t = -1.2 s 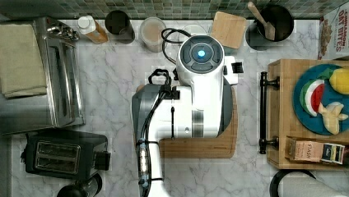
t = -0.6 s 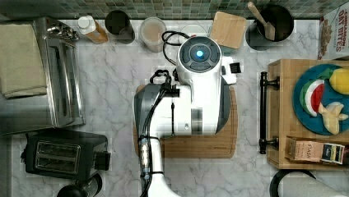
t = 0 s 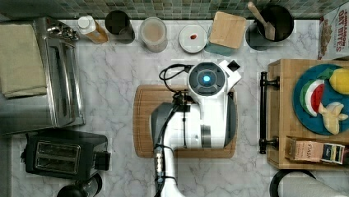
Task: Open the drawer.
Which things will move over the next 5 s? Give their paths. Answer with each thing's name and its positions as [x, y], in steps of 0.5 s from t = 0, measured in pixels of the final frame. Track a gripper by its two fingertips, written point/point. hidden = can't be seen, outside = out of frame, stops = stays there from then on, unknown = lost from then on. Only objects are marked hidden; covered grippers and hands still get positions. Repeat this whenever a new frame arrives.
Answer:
wooden drawer with black handle: [309, 113] [309, 113] [309, 113] [309, 113] [309, 113] [309, 113] [309, 113] [309, 113] [307, 113] [295, 113] [272, 113]
gripper: [224, 100]/[198, 98] [259, 103]/[233, 102] [282, 113]/[256, 109] [277, 115]/[252, 110] [275, 105]/[250, 102] [272, 109]/[248, 107] [272, 109]/[249, 106] [268, 112]/[245, 109] [267, 113]/[244, 110] [253, 111]/[231, 107] [217, 110]/[196, 107]

